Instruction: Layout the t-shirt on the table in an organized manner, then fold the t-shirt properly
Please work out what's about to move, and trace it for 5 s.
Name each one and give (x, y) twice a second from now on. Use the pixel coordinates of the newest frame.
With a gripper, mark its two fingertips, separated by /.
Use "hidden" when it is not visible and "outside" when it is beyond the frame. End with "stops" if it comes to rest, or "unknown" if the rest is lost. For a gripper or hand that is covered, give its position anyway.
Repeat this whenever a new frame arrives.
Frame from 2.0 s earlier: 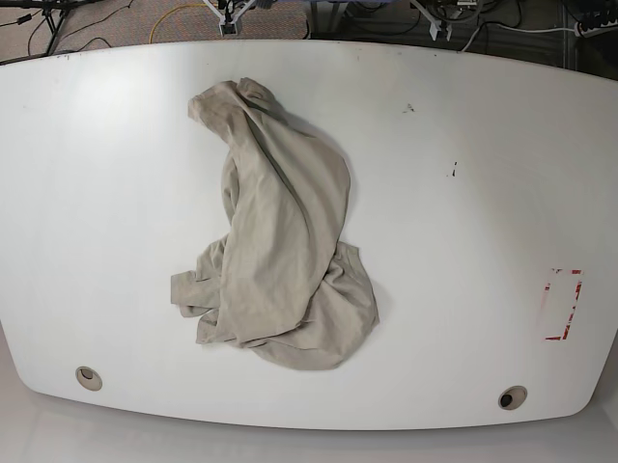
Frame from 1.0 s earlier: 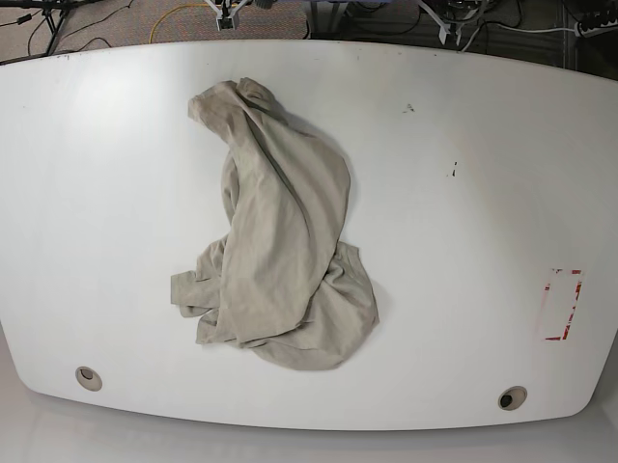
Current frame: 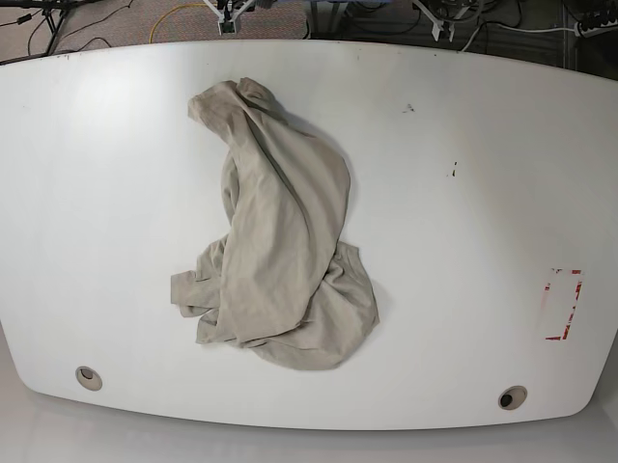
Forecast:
robot's left gripper: (434, 7)/(421, 6) (446, 5)/(433, 3) outside outside outside (491, 29)/(473, 25) (501, 75)/(464, 66) (500, 125)/(461, 117) (494, 133)/(455, 125) (509, 138)/(470, 130) (536, 138)/(497, 133)
robot's right gripper: (249, 5)/(246, 5) outside outside outside outside (229, 18)/(225, 18) (230, 61)/(223, 63) (242, 111)/(205, 118) (257, 177)/(218, 187) (336, 244)/(301, 265) (367, 265)/(340, 290)

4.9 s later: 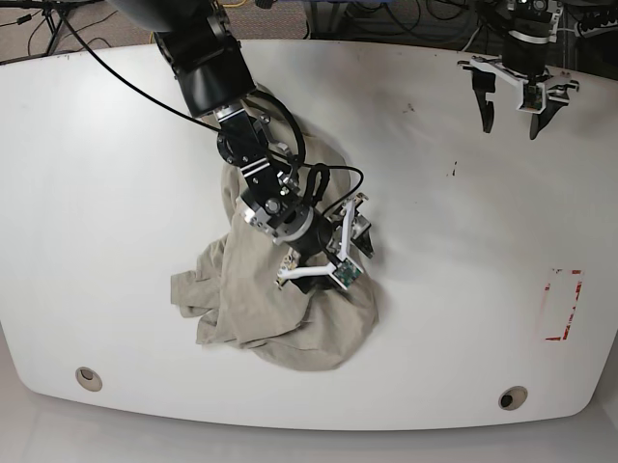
beige t-shirt: (280, 243) (280, 243) (280, 243) (286, 242) (296, 242) (320, 259) (338, 269) (324, 280) (318, 288) (325, 299) (323, 305)
robot's left gripper: (531, 138)/(492, 132) (535, 138)/(496, 132) (535, 138)/(496, 132) (534, 139)/(496, 134) (534, 140)/(495, 135) (521, 140)/(483, 134) (523, 157)/(485, 152) (510, 179)/(472, 174) (446, 201)/(407, 190) (379, 191)/(346, 173) (361, 212)/(329, 196)
robot's right gripper: (366, 260)/(338, 285) (362, 266)/(337, 289) (366, 250)/(341, 271) (357, 261)/(354, 264) (369, 300)/(365, 303) (384, 390)/(380, 393) (376, 439)/(373, 443) outside outside outside outside

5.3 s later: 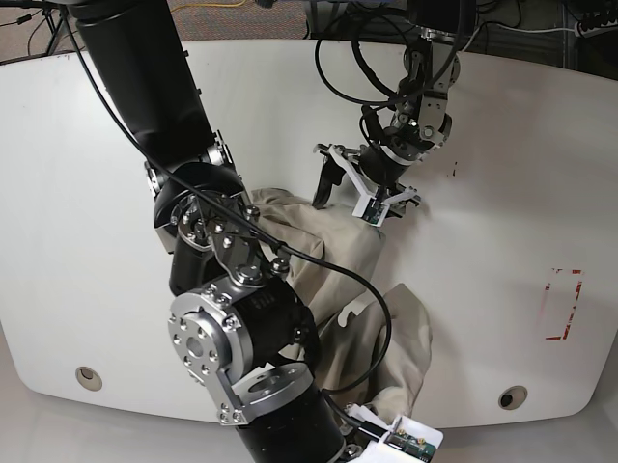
beige t-shirt: (321, 307) (323, 312) (340, 312) (348, 323) (364, 347) (365, 330) (351, 285) (359, 243) (351, 228) (351, 214) (359, 206)
robot's left gripper: (354, 225)/(321, 209) (345, 221)/(330, 214) (348, 223)/(346, 222) (424, 242)/(422, 242) (503, 301)/(501, 301) (562, 334)/(561, 334) (526, 265)/(524, 265) (520, 212)/(519, 211) (526, 188)/(525, 187) (531, 169)/(530, 168) (549, 171)/(538, 164)
robot's right gripper: outside outside outside outside outside outside (142, 408)/(139, 409) (142, 283)/(139, 284) (137, 230)/(134, 230) (158, 194)/(155, 195) (175, 176)/(151, 182)

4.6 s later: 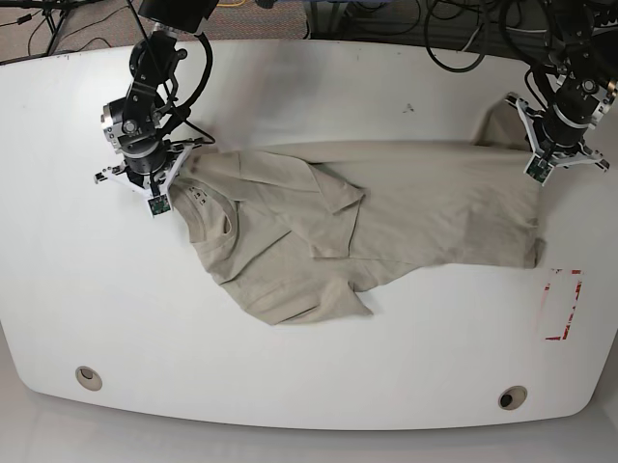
beige t-shirt: (354, 212) (360, 204) (364, 204) (374, 206) (380, 206) (381, 205) stops
robot's left gripper: (536, 169)/(535, 168) (555, 175)/(533, 160) (563, 183)/(530, 163) (612, 235)/(575, 227) (614, 227)/(577, 219) (614, 219)/(577, 211) outside/(587, 235) (614, 255)/(580, 252) (592, 278)/(562, 282) (576, 272)/(543, 281) (560, 277)/(528, 285)
robot's right gripper: (159, 191)/(156, 191) (180, 175)/(150, 183) (207, 216)/(172, 227) (240, 251)/(208, 261) (242, 237)/(212, 245) (266, 230)/(236, 238) (265, 233)/(250, 237) (258, 234)/(257, 234) stops

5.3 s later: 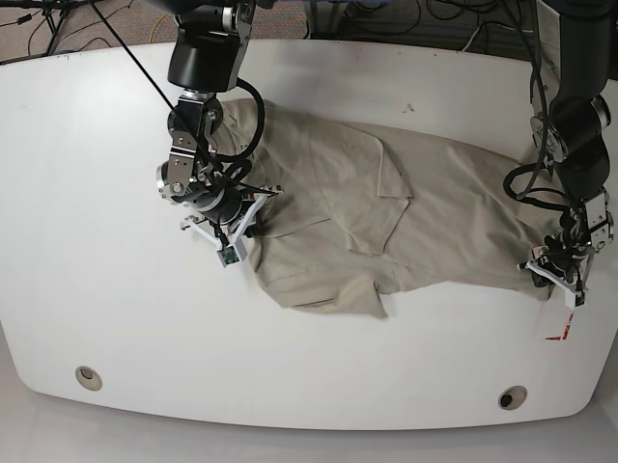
beige t-shirt: (386, 206) (388, 216) (403, 244) (427, 294) (418, 353) (409, 413) (377, 379) (355, 274) (364, 220) (359, 193) (361, 191)
robot's left gripper: (546, 284)/(540, 286) (541, 303)/(540, 303) (577, 319)/(576, 319) outside/(616, 357) outside outside outside outside (612, 215)/(611, 215) (598, 171)/(597, 171) (604, 161)/(588, 156)
robot's right gripper: (254, 235)/(253, 235) (246, 240)/(245, 240) (221, 265)/(220, 266) (172, 339)/(170, 339) (112, 445)/(110, 446) outside (63, 443)/(62, 444) (97, 325)/(95, 325) (134, 230)/(133, 230) (145, 198)/(143, 199) (146, 187)/(145, 187)

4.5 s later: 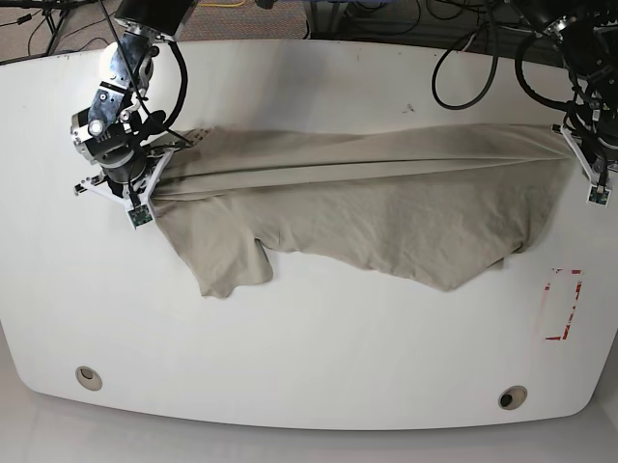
beige t-shirt: (359, 193) (361, 191) (362, 189) (363, 187) (365, 186) (365, 186) (365, 186) (372, 192) (390, 217) (381, 271) (363, 391)
robot's left gripper: (598, 171)/(597, 171) (604, 161)/(588, 156) (602, 163)/(566, 148) (591, 237)/(552, 228) (547, 267)/(512, 262) (506, 261)/(474, 258) (494, 259)/(483, 258) (502, 263)/(501, 263) (542, 285)/(540, 285) (568, 358)/(566, 358) outside
robot's right gripper: (145, 198)/(143, 199) (146, 187)/(145, 187) (146, 190)/(145, 191) (152, 196)/(151, 196) (153, 201)/(152, 202) (153, 201)/(152, 201) (152, 201)/(151, 201) (153, 201)/(152, 201) (142, 229)/(141, 229) (124, 310)/(123, 310) (92, 452)/(91, 453)

